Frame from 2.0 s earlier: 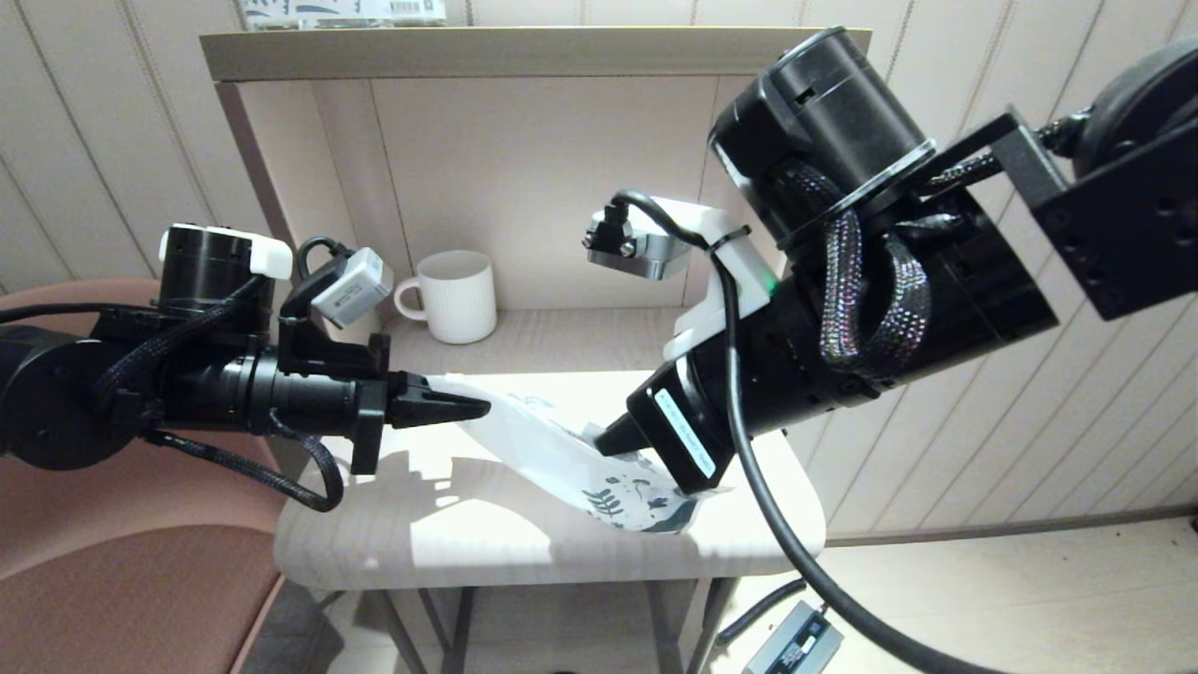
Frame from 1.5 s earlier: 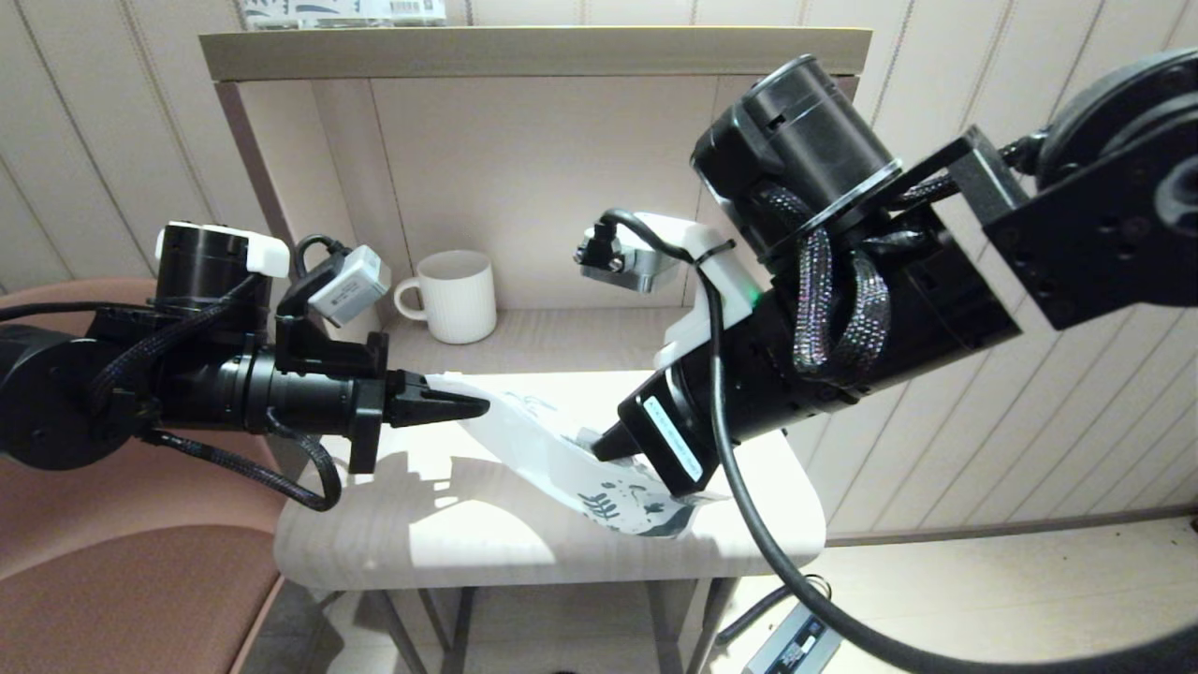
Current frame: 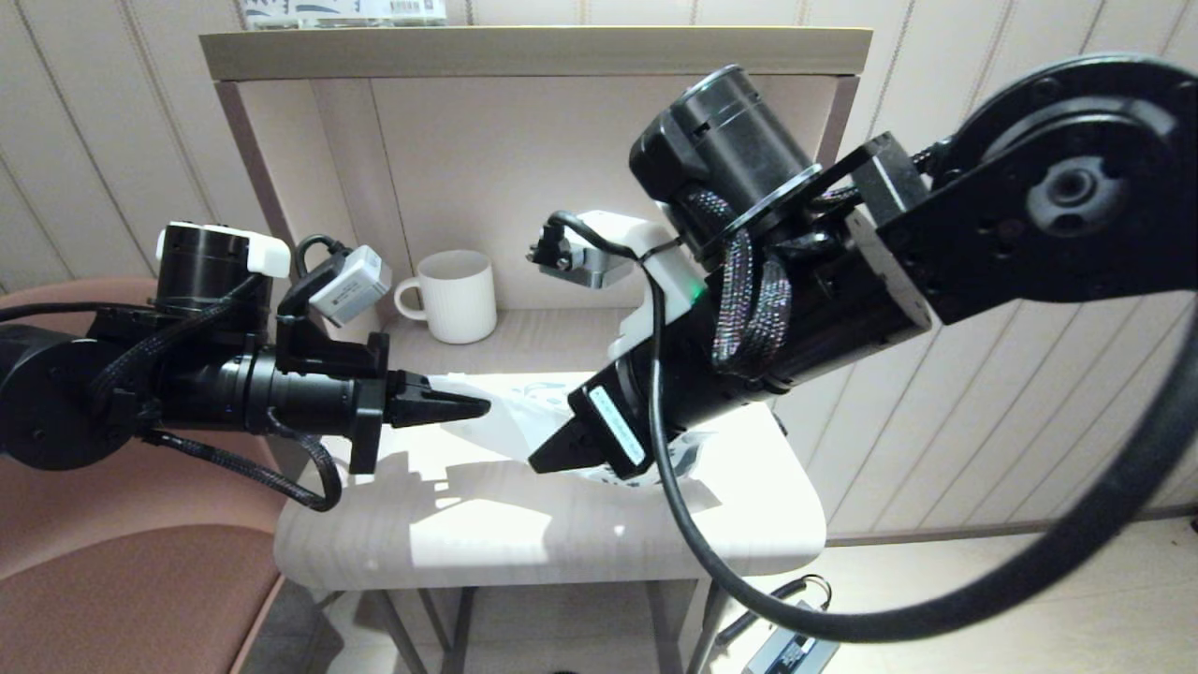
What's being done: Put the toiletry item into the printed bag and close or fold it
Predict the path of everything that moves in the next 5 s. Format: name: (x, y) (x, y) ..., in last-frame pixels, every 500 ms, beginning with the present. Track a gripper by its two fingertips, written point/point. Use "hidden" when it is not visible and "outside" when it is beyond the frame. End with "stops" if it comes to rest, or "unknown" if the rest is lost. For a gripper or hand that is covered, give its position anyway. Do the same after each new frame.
printed translucent zip bag: (569, 429) (586, 434) (618, 438) (621, 448) (620, 451) (621, 452) (622, 453) (623, 453) (623, 455) (617, 471) (608, 477)
robot's left gripper: (488, 400)/(488, 401) (496, 396)/(496, 398) (528, 382)/(528, 383) (532, 386)/(533, 387) stops
robot's right gripper: (530, 475)/(596, 416) (505, 449)/(592, 368) (496, 445)/(579, 350) (453, 427)/(540, 336) (444, 424)/(531, 337) (441, 423)/(528, 338) (443, 421)/(530, 336) (451, 414)/(536, 333) (482, 378)/(507, 355) (493, 372)/(498, 368) (507, 374)/(511, 369)

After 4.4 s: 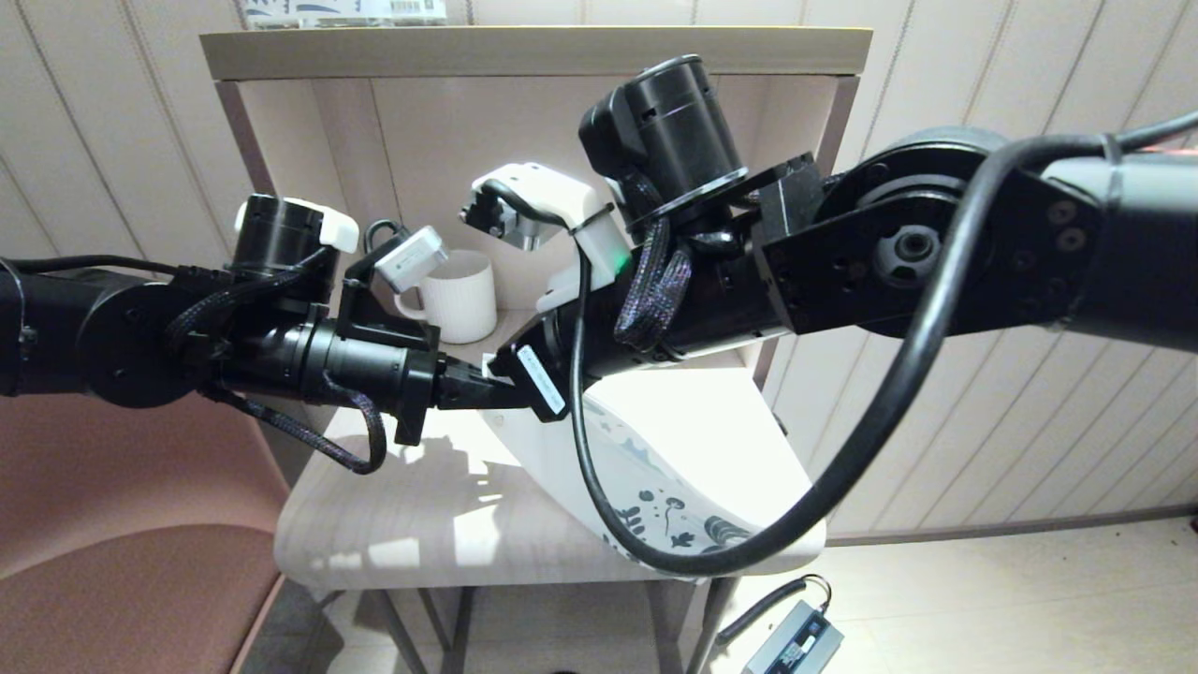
printed translucent zip bag: (620, 470) (607, 477) (616, 477) (627, 476) (637, 474) (646, 470) (628, 478) (619, 485) (613, 491) stops
robot's left gripper: (535, 393)/(535, 394) (535, 393)/(535, 395) (535, 395)/(536, 397) (539, 399)/(540, 400) (543, 401)/(543, 402) (545, 401)/(545, 402) (548, 404)/(549, 410) (539, 387)/(541, 424) (540, 389)/(541, 443) (547, 390)/(550, 447) (571, 402)/(576, 460)
robot's right gripper: (493, 371)/(498, 367) (504, 374)/(509, 369) (518, 378)/(523, 374) (517, 378)/(521, 373) (506, 368)/(511, 364) (506, 373)/(510, 368) (505, 379)/(509, 374) (503, 386)/(507, 382) (500, 382)/(505, 378) stops

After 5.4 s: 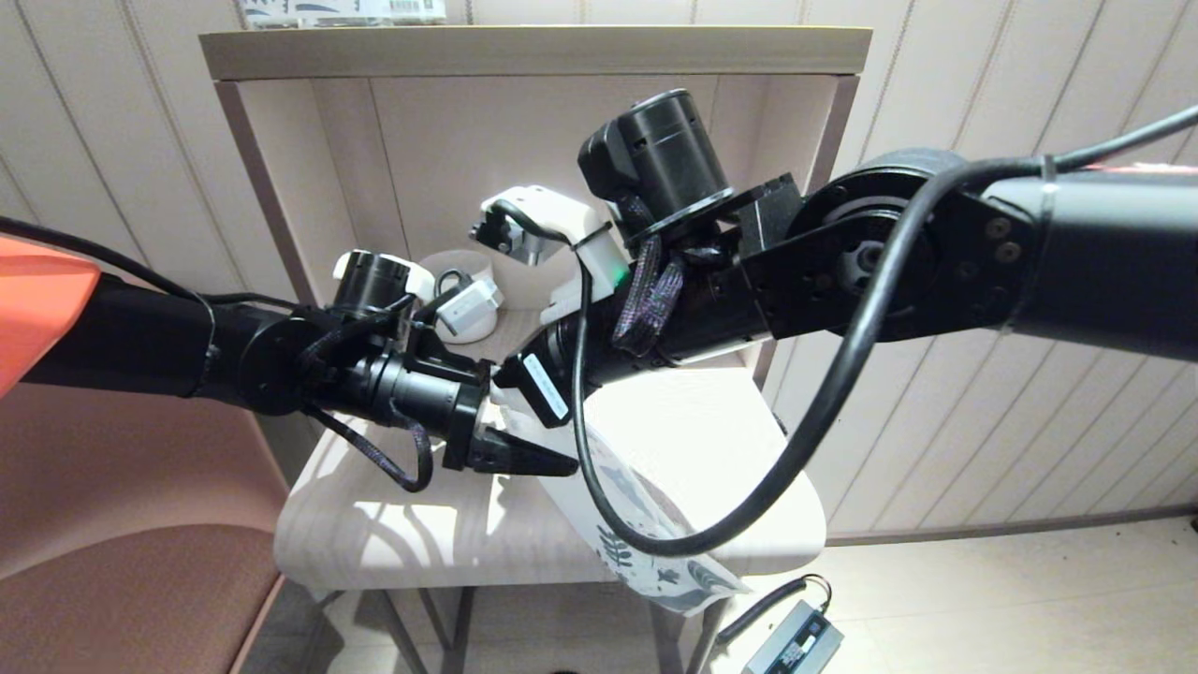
printed translucent zip bag: (612, 500) (618, 484) (624, 468) (625, 466) (625, 466) (623, 464) (615, 453) stops
robot's left gripper: (572, 405)/(578, 464) (573, 414)/(576, 445) (574, 427)/(574, 429) (571, 428)/(571, 429) (570, 428)/(570, 429) (567, 428)/(567, 429) (560, 418)/(560, 420) stops
robot's right gripper: (496, 383)/(500, 379) (496, 385)/(500, 380) (496, 385)/(500, 381) (502, 389)/(507, 384) (530, 377)/(534, 374) (558, 388)/(561, 384) (606, 401)/(610, 397) (666, 420)/(669, 416) (726, 450)/(729, 446) (749, 453)/(752, 449) (740, 440)/(743, 436)

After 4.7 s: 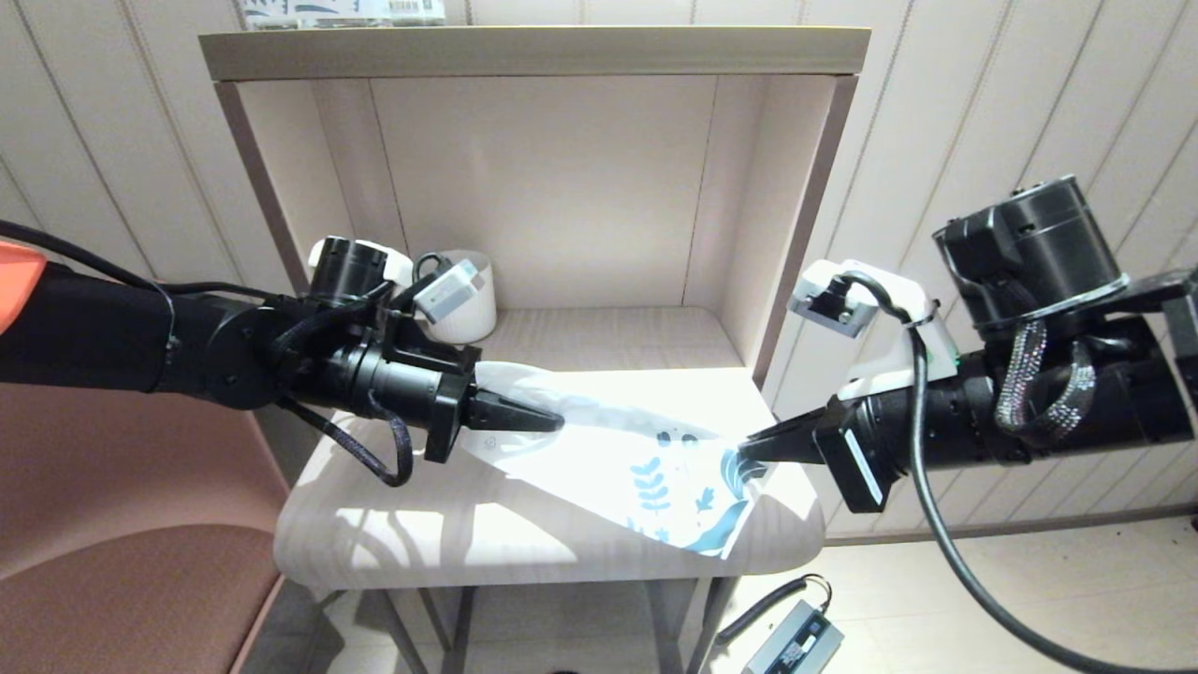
printed translucent zip bag: (610, 453) (608, 446) (606, 441) (606, 442) (606, 444) (605, 440) (594, 403) (587, 375) (579, 380) (574, 393) (572, 408)
robot's left gripper: (556, 414)/(556, 415) (557, 415)/(557, 416) (557, 416)/(557, 417) (557, 417)/(557, 418) (557, 417)/(557, 419) (556, 413)/(557, 415) (558, 386)/(558, 387) (550, 352)/(551, 352) (547, 359)/(549, 359) (536, 349)/(556, 359) (481, 348)/(507, 363)
robot's right gripper: (752, 454)/(755, 451) (733, 432)/(736, 428) (733, 436)/(736, 432) (729, 427)/(734, 421) (711, 449)/(747, 408) (741, 427)/(778, 385) (819, 401)/(820, 399) (842, 427)/(844, 424) (838, 441)/(840, 439) (839, 447)/(841, 445) (854, 450)/(856, 448)

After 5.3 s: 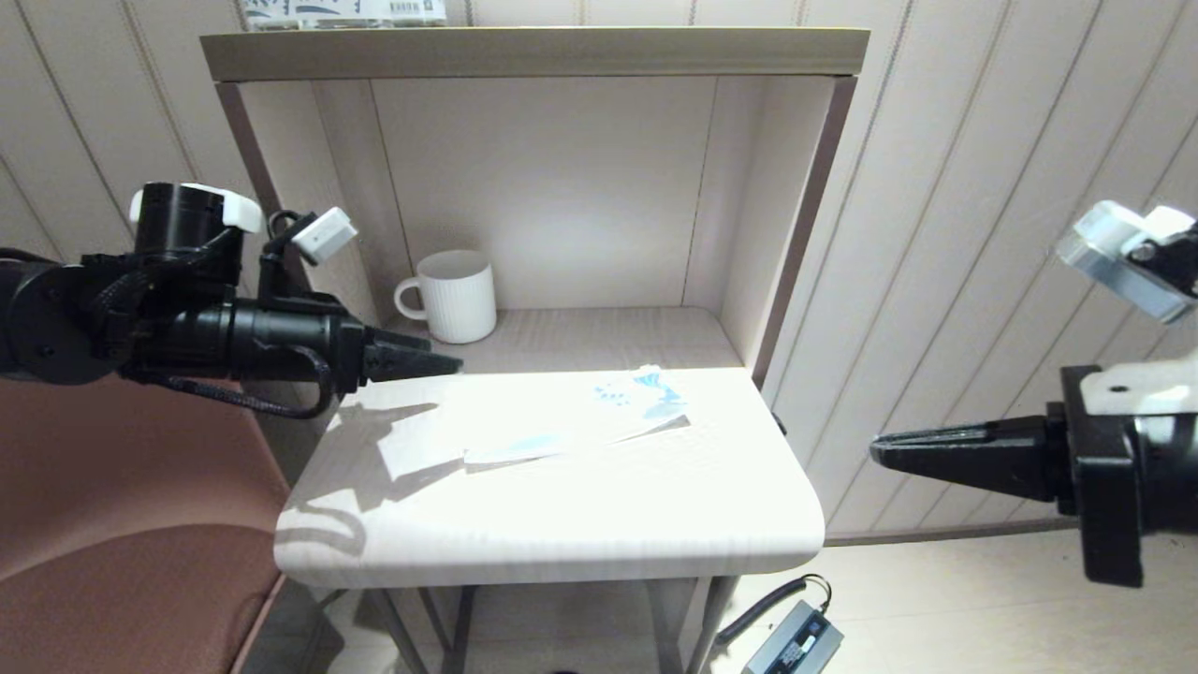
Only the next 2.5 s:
robot's left gripper: (428, 343)/(460, 361) (352, 357)/(374, 367) (164, 456)/(166, 457) outside outside outside
robot's right gripper: (872, 458)/(874, 456) (941, 473)/(942, 470) (1129, 631)/(1130, 627) outside outside outside

